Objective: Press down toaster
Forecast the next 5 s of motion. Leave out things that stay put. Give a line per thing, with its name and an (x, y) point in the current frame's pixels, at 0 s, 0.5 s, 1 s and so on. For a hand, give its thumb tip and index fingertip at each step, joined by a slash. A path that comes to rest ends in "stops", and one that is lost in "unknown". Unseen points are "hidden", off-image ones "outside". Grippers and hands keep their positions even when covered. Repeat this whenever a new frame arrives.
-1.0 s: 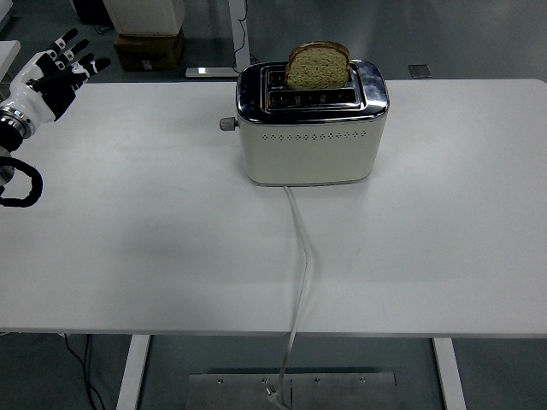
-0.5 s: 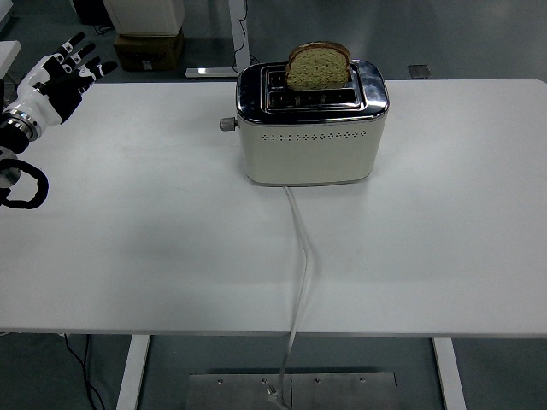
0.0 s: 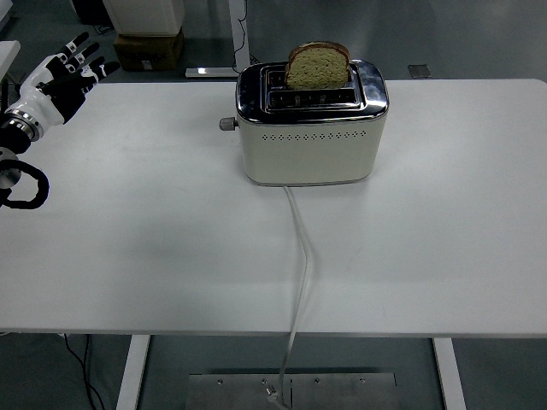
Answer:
gray toaster lever: (228, 124) (228, 124) (228, 124) (228, 124) (228, 124) (228, 124) (228, 124) (228, 124) (229, 125) (231, 131) (232, 139)
slice of bread: (317, 72) (317, 72) (317, 72) (317, 72) (317, 72) (317, 72) (317, 72) (317, 72) (318, 74) (319, 81) (319, 91)
black and white robot hand: (119, 64)/(87, 33) (121, 64)/(90, 33) (122, 64)/(92, 33) (142, 74)/(116, 36) (184, 97)/(168, 42) (179, 125)/(181, 57) (175, 168)/(198, 103) (196, 175)/(219, 111) (203, 179)/(227, 116) (208, 184)/(231, 122) (211, 191)/(233, 131)

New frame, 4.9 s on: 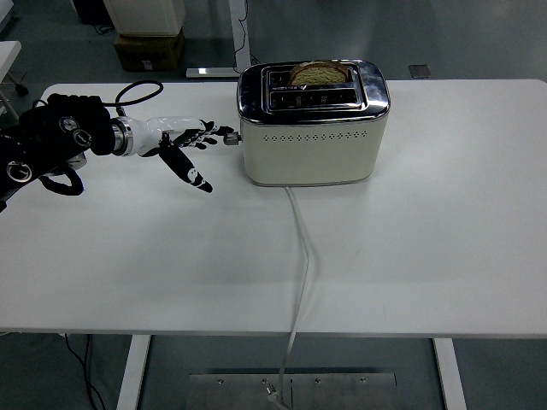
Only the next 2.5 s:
gray toaster lever: (232, 138) (232, 143) (230, 131) (229, 125) stops
slice of bread: (319, 90) (318, 95) (318, 82) (318, 73) stops
black and white robot hand: (211, 190)/(233, 130) (211, 195)/(231, 136) (190, 193)/(206, 135) (146, 118)/(144, 64) (132, 37)/(110, 3) (109, 43)/(80, 16)

